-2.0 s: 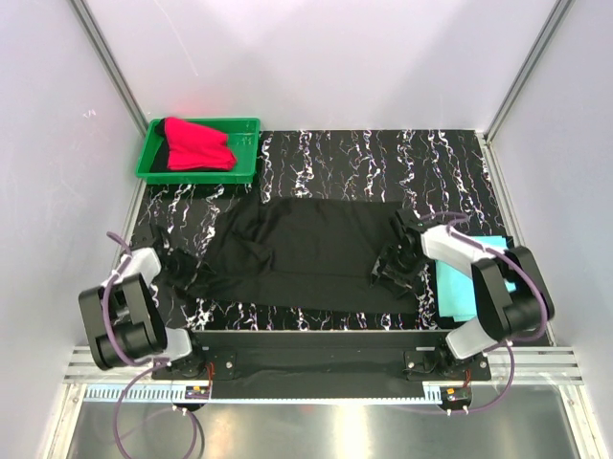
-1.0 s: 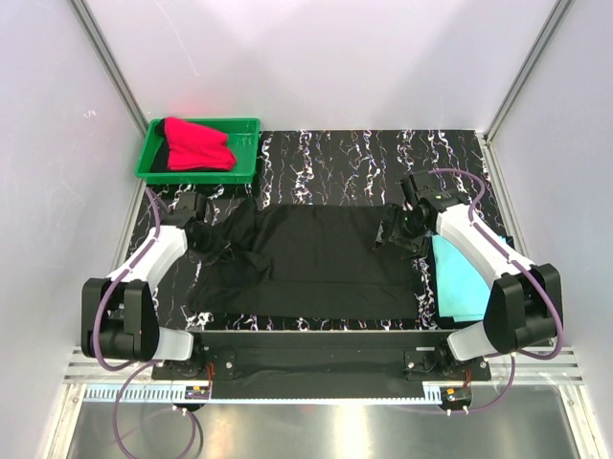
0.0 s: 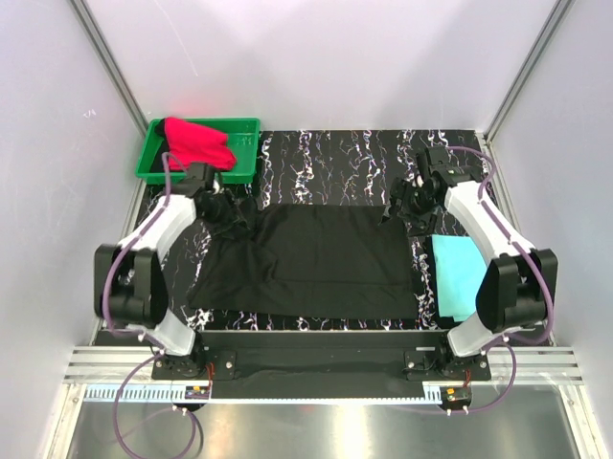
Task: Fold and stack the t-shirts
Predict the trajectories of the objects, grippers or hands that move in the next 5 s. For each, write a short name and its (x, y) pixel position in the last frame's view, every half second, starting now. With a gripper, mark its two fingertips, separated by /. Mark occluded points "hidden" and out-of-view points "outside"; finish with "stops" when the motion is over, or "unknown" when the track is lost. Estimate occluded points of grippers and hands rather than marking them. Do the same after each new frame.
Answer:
robot's left gripper: (232, 236)/(246, 228) (203, 258)/(218, 248) (206, 219)/(220, 211) (210, 230)/(223, 221) (207, 231)/(207, 231) (190, 217)/(208, 206) (230, 209)/(248, 202) (227, 209)/(244, 203) (226, 203)/(243, 198) (232, 203)/(245, 198) (242, 202)/(242, 202)
robot's right gripper: (382, 223)/(407, 234) (376, 227)/(401, 236) (384, 210)/(403, 215) (388, 209)/(406, 212) (399, 210)/(403, 210) (390, 208)/(409, 213) (386, 205)/(406, 212) (390, 208)/(409, 214) (394, 209)/(411, 213) (393, 209)/(407, 213) (397, 209)/(401, 210)

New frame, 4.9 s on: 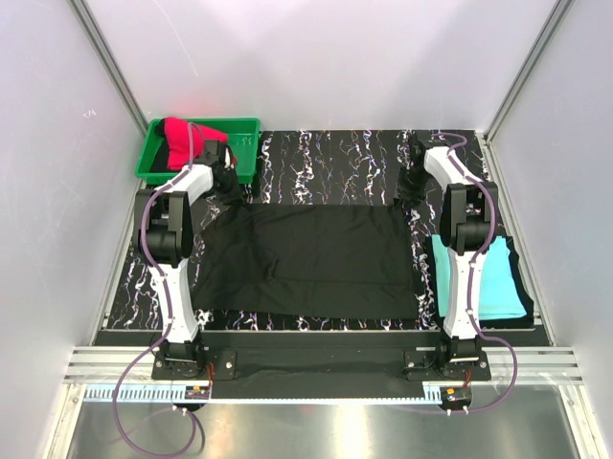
black t-shirt: (307, 260) (307, 262) (307, 263) (307, 267) (306, 273) (306, 274) (306, 274) (306, 274) (305, 274) (301, 273) (300, 272)
robot's left gripper: (241, 203)/(243, 203) (240, 197)/(240, 197) (234, 197)/(234, 197) (231, 209)/(231, 209) (225, 227)/(225, 227) (224, 244)/(224, 244) (198, 254)/(217, 244) (205, 234)/(220, 226) (206, 234)/(220, 226) (209, 233)/(210, 233) (204, 232)/(211, 228)
robot's right gripper: (396, 209)/(403, 211) (400, 211)/(400, 211) (403, 213)/(403, 213) (404, 222)/(404, 222) (402, 244)/(402, 244) (403, 248)/(403, 248) (401, 257)/(412, 262) (394, 223)/(409, 229) (398, 234)/(413, 240) (399, 244)/(413, 249) (398, 243)/(410, 248)

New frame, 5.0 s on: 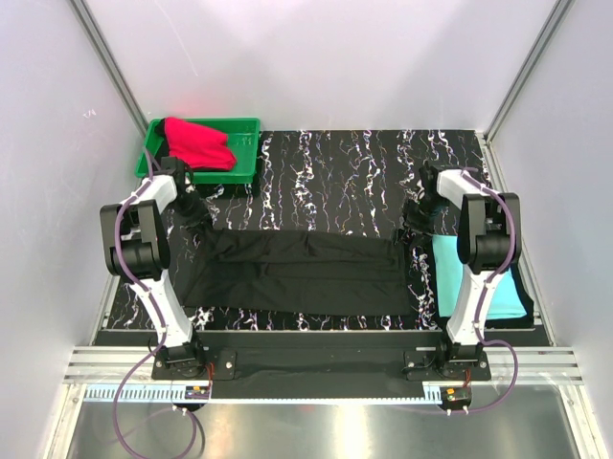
robot's left gripper: (204, 232)/(211, 228) (206, 232)/(209, 230) (206, 231)/(206, 231) (194, 224)/(210, 216) (219, 234)/(235, 229) (216, 257)/(228, 253) (205, 248)/(222, 237) (218, 240)/(234, 229) (221, 235)/(234, 227) (211, 250)/(223, 242) (211, 233)/(223, 225)
robot's right gripper: (398, 243)/(410, 248) (396, 242)/(406, 246) (404, 242)/(404, 242) (399, 231)/(411, 236) (356, 237)/(367, 241) (359, 263)/(368, 266) (363, 264)/(376, 268) (375, 259)/(389, 261) (334, 226)/(342, 228) (338, 248)/(346, 251) (309, 217)/(317, 220)

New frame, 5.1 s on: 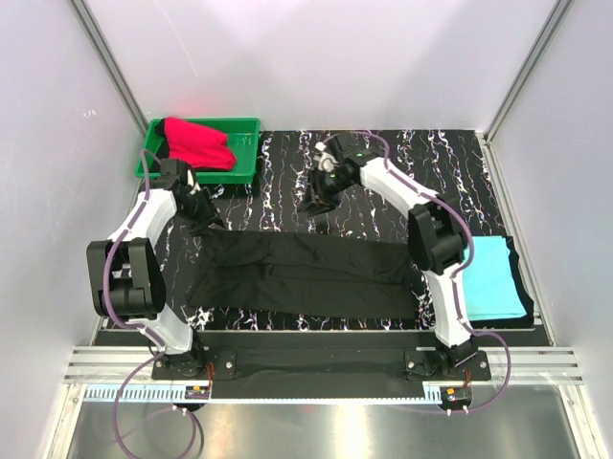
robot's left gripper: (213, 233)/(225, 226) (230, 252)/(239, 247) (235, 260)/(244, 254) (232, 263)/(243, 257) (229, 263)/(240, 257) (226, 260)/(238, 253) (223, 264)/(233, 256) (220, 255)/(232, 245) (226, 256)/(238, 246) (227, 260)/(237, 250) (218, 265)/(230, 253)
robot's right gripper: (300, 214)/(307, 216) (281, 241)/(281, 241) (275, 252)/(275, 252) (272, 255)/(272, 255) (269, 259)/(269, 259) (272, 264)/(272, 264) (275, 262)/(275, 262) (279, 270)/(279, 270) (282, 273)/(282, 273) (351, 251)/(360, 255) (368, 260)/(384, 264)

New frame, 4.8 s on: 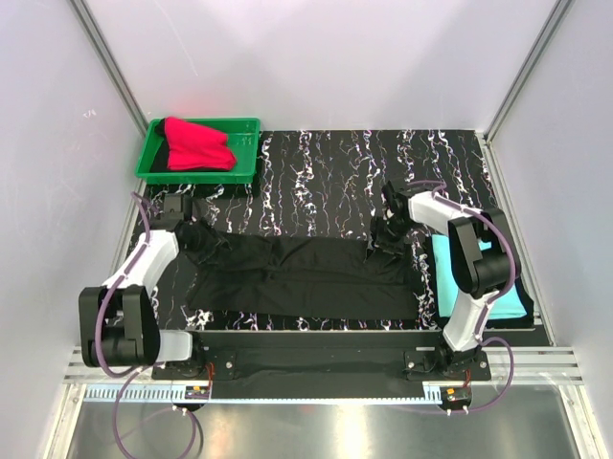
black t-shirt: (304, 276) (314, 271) (324, 265) (331, 247) (338, 230) (333, 225) (332, 225) (332, 225) (330, 227) (328, 235) (330, 223)
robot's left gripper: (217, 261)/(229, 249) (223, 264)/(234, 254) (258, 234)/(270, 226) (293, 199)/(305, 194) (292, 170)/(300, 163) (296, 166)/(306, 156) (293, 144)/(305, 135) (264, 212)/(279, 206) (269, 216)/(283, 209) (287, 201)/(299, 194) (306, 174)/(315, 168)
robot's right gripper: (366, 261)/(382, 266) (369, 259)/(386, 264) (379, 265)/(398, 271) (380, 267)/(399, 272) (365, 263)/(381, 276) (350, 246)/(368, 269) (358, 247)/(385, 256) (347, 280)/(375, 275) (343, 294)/(372, 291) (333, 279)/(363, 280) (355, 255)/(385, 259)

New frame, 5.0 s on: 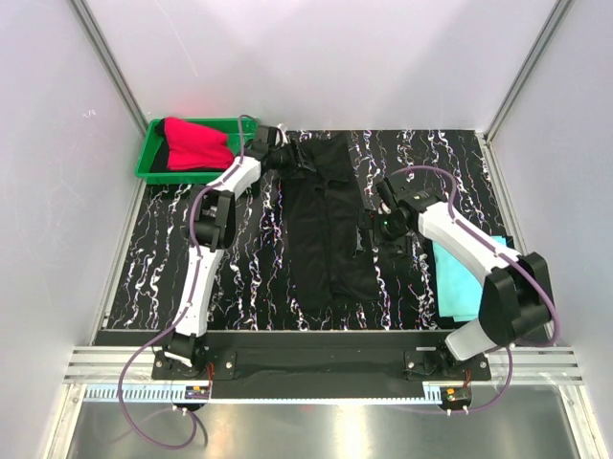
black t-shirt: (329, 223) (330, 222) (330, 222) (330, 222) (330, 222) (330, 222) (330, 222) (330, 222) (330, 222) (328, 205) (327, 195)
robot's left gripper: (304, 176)/(314, 170) (300, 179)/(312, 170) (259, 180)/(273, 175) (258, 271)/(270, 265) (276, 298)/(289, 288) (294, 304)/(303, 295) (296, 304)/(304, 297) (297, 305)/(303, 300) (299, 302)/(299, 302) (298, 246)/(298, 246) (290, 203)/(290, 203)
robot's right gripper: (356, 256)/(386, 259) (343, 259)/(371, 263) (325, 281)/(346, 281) (325, 288)/(351, 287) (367, 263)/(391, 270) (379, 281)/(394, 288) (376, 288)/(390, 295) (371, 289)/(382, 296) (376, 294)/(376, 294) (365, 246)/(365, 246) (365, 200)/(365, 200)

